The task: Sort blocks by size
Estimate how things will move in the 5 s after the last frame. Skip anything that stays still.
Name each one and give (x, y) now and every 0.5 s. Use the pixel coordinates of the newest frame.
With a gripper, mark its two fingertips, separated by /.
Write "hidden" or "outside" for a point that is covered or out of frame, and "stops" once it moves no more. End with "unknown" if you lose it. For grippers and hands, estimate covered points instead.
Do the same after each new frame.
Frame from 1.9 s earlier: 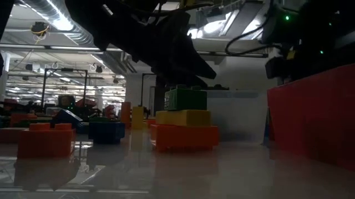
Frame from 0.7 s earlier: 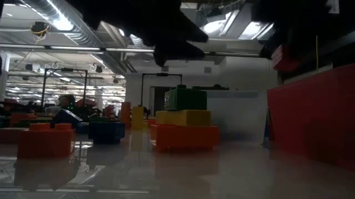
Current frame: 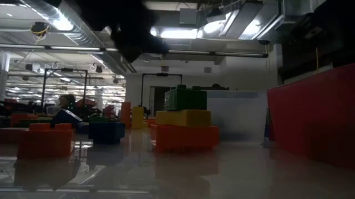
robot's left gripper: (164, 53)/(153, 29) (129, 100)/(116, 94) (124, 108)/(113, 104) (122, 126)/(112, 123) (123, 134)/(115, 132) (133, 104)/(131, 101) outside (326, 9)/(335, 1) (317, 29)/(337, 15) (317, 32)/(336, 18) (316, 33)/(336, 19)

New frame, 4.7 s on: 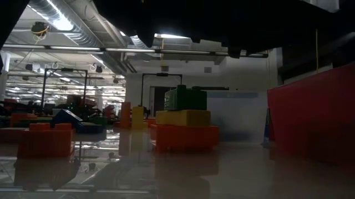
robot's left gripper: (316, 32)/(336, 18) (316, 34)/(336, 20) (316, 33)/(336, 20) (317, 20)/(338, 3) (290, 4)/outside (205, 36)/(211, 28) (159, 73)/(164, 71) (137, 84)/(142, 85) (127, 87)/(129, 89) (125, 95)/(117, 96) (130, 102)/(121, 105)

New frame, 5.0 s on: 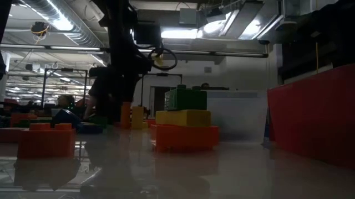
slim orange block: (126, 115) (126, 115) (126, 115) (126, 115) (126, 115) (113, 110) (163, 75) (200, 79) hidden hidden hidden
robot's left gripper: (130, 102)/(121, 105) (131, 102)/(123, 105) (131, 103)/(123, 106) (131, 105)/(124, 107) (129, 106)/(127, 107) (115, 100)/(114, 100) (160, 63)/(160, 62) (202, 69)/(202, 68) (200, 75)/(201, 73) (199, 74)/(201, 71) (196, 50)/(200, 45)
robot's right gripper: outside outside outside outside outside outside outside (321, 85)/(295, 83) (289, 100)/(270, 98) (286, 120)/(269, 117) (290, 137)/(273, 133)

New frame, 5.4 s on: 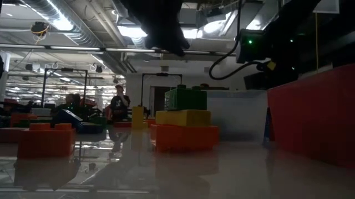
yellow rectangular block: (138, 118) (138, 118) (138, 118) (138, 118) (138, 118) (138, 118) (138, 118) (138, 118) (138, 116) (171, 74) (212, 53)
robot's left gripper: (184, 55)/(187, 50) (157, 79)/(162, 76) (152, 83)/(156, 82) (145, 86)/(149, 85) (140, 90)/(143, 90) (139, 96)/(141, 98) (140, 105)/(140, 107) (137, 115)/(137, 117) (137, 112)/(138, 113) (173, 74)/(176, 70) (213, 52)/(215, 44)
robot's right gripper: (283, 132)/(275, 130) (291, 97)/(281, 97) outside/(331, 64) outside outside outside outside outside outside/(337, 52) (297, 68)/(276, 70) (280, 109)/(266, 107)

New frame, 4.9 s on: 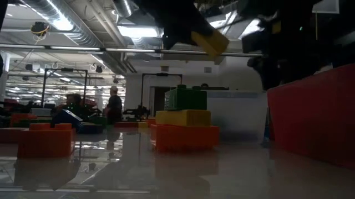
yellow rectangular block: (210, 42) (222, 95) hidden hidden hidden hidden hidden hidden hidden hidden hidden
robot's left gripper: (208, 46)/(211, 38) (213, 77)/(218, 69) (213, 76)/(218, 68) (214, 64)/(216, 51) (202, 38)/(204, 10) (151, 37)/outside (161, 51)/(168, 23) (163, 60)/(174, 44) (176, 93)/(192, 88) (179, 98)/(196, 95) (184, 89)/(194, 86)
robot's right gripper: (284, 104)/(269, 102) (282, 122)/(268, 120) (281, 135)/(268, 131) (275, 133)/(267, 130) (288, 92)/(277, 93) outside/(347, 40) outside outside outside outside outside

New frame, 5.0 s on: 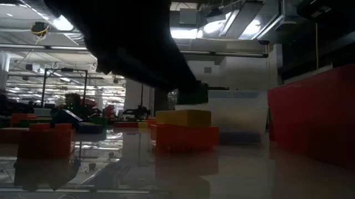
green toy brick: (188, 93) (269, 18) hidden hidden hidden hidden hidden hidden hidden hidden hidden
long yellow block: (183, 118) (183, 118) (183, 118) (183, 118) (183, 118) (183, 118) (177, 118) (186, 102) (218, 60) (226, 70) (229, 99)
robot's left gripper: (184, 89)/(194, 86) (263, 19)/outside (303, 52)/(329, 21) (283, 37)/(301, 10) (211, 61)/(195, 56) (196, 95)/(170, 102) (197, 115)/(172, 125) (192, 116)/(183, 119) (233, 63)/(227, 61) (245, 61)/(245, 60) (235, 69)/(238, 64)
robot's right gripper: outside outside outside outside outside outside outside outside outside outside/(333, 38) (289, 65)/(274, 65)

